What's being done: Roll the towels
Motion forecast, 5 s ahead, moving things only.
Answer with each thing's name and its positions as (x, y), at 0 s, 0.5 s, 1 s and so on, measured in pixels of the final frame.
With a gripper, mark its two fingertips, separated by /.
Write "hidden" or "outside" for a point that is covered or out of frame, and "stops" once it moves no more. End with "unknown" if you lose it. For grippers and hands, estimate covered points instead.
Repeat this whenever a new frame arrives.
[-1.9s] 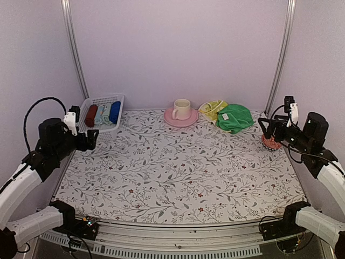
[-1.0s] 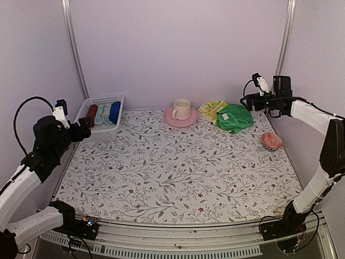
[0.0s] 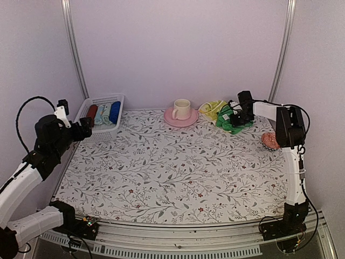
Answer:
green towel: (233, 119) (239, 101) (236, 92) (229, 143) (227, 165) (227, 167) (227, 168) (227, 168) (227, 168) (227, 168) (220, 168)
robot's left gripper: (72, 123)/(91, 118) (75, 123)/(93, 119) (88, 116)/(105, 119) (150, 137)/(166, 152) (176, 157)/(188, 176) (189, 148)/(199, 160) (191, 164)/(200, 171) (194, 166)/(202, 172) (195, 167)/(200, 171) (197, 168)/(202, 171) (195, 169)/(195, 169)
robot's right gripper: (232, 123)/(233, 123) (244, 81)/(245, 81) (247, 52)/(248, 51) (236, 94)/(237, 94) (243, 129)/(243, 128) stops

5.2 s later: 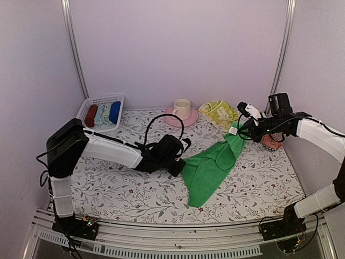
green towel: (212, 167) (180, 165) (185, 166) (185, 166) (185, 166) (185, 166) (186, 165) stops
robot's left gripper: (180, 162)/(180, 162) (145, 148)/(145, 148) (143, 154)/(143, 154) (142, 157)/(142, 157) stops
robot's right gripper: (238, 131)/(238, 130) (230, 147)/(233, 140) (221, 148)/(227, 139) (212, 165)/(218, 151) (212, 170)/(218, 155) (214, 169)/(219, 154) (216, 166)/(220, 153) (223, 159)/(229, 147) (224, 157)/(232, 147) (225, 161)/(232, 153) (228, 161)/(235, 153)

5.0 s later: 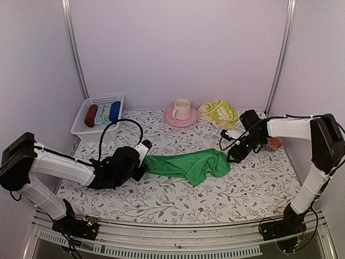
green towel: (189, 165) (189, 165) (189, 165) (189, 165) (189, 165) (188, 164) (181, 152) (185, 139) (204, 166) (210, 170) (214, 174)
robot's left gripper: (142, 159)/(142, 159) (142, 159)/(142, 159) (142, 159)/(142, 159) (142, 159)/(142, 159) (142, 159)/(142, 159) (141, 159)/(141, 159) (129, 126)/(129, 126) (119, 117)/(119, 117) (144, 157)/(144, 157) (160, 186)/(161, 187) (157, 180)/(163, 199)
robot's right gripper: (228, 161)/(235, 153) (226, 162)/(231, 156) (230, 164)/(235, 158) (228, 167)/(234, 157) (230, 167)/(234, 161) (231, 164)/(231, 163) (238, 129)/(238, 129) (260, 105)/(260, 105) (261, 129)/(261, 129) (259, 135)/(259, 135) (258, 138)/(258, 138)

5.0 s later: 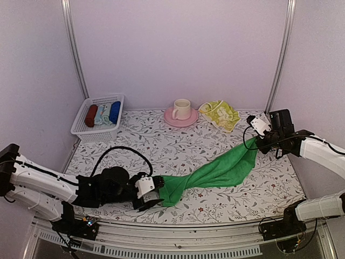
green towel: (215, 174) (212, 174) (210, 174) (210, 174) (205, 172) (194, 162) (189, 155) (190, 154) (191, 153) (191, 154) (191, 157)
robot's left gripper: (158, 181)/(163, 200) (165, 197)/(167, 215) (168, 200)/(168, 209) (168, 203)/(168, 207) (167, 195)/(167, 195) (141, 120)/(141, 120) (123, 121)/(123, 121) (126, 120)/(126, 120) (139, 124)/(139, 124) (139, 130)/(139, 130) (137, 132)/(137, 132)
robot's right gripper: (258, 138)/(258, 137) (257, 139)/(257, 139) (256, 139)/(256, 139) (255, 139)/(255, 139) (254, 140)/(254, 140) (256, 124)/(256, 124) (269, 129)/(270, 129) (248, 128)/(248, 127) (238, 120)/(238, 120) (242, 128)/(242, 128) (245, 132)/(245, 132)

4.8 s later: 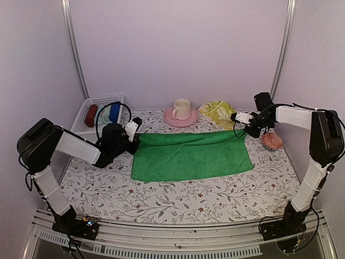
green towel: (191, 156) (191, 157) (190, 161) (192, 164) stops
robot's left gripper: (138, 135)/(138, 135) (138, 128)/(138, 128) (133, 140)/(133, 140) (138, 150)/(138, 150) (138, 158)/(138, 158) (136, 159)/(136, 159) (134, 162)/(134, 162) (134, 163)/(134, 163) (134, 167)/(134, 167) (131, 166)/(137, 175) (120, 145)/(132, 154)
robot's right gripper: (245, 130)/(245, 130) (245, 133)/(245, 133) (245, 140)/(245, 140) (247, 148)/(247, 148) (248, 158)/(248, 158) (250, 157)/(250, 157) (250, 158)/(250, 158) (251, 159)/(251, 159) (251, 165)/(251, 165) (251, 169)/(251, 168) (252, 171)/(252, 169)

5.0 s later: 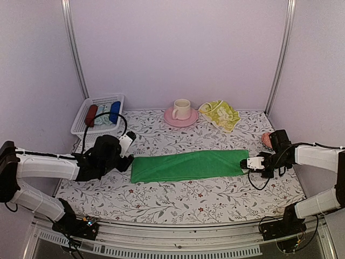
robot's left gripper: (120, 146)/(132, 156) (122, 148)/(132, 151) (127, 160)/(135, 160) (132, 161)/(137, 161) (134, 159)/(134, 159) (133, 155)/(133, 155) (135, 151)/(135, 151) (135, 151)/(135, 151) (133, 151)/(133, 151) (132, 152)/(132, 152) (129, 151)/(132, 152)
robot's right gripper: (252, 171)/(252, 169) (252, 169)/(252, 168) (251, 169)/(251, 168) (250, 169)/(250, 168) (250, 169)/(250, 168) (250, 168)/(250, 168) (251, 168)/(251, 168) (251, 168)/(251, 168) (251, 168)/(251, 168) (252, 173)/(252, 173) (252, 179)/(251, 172)

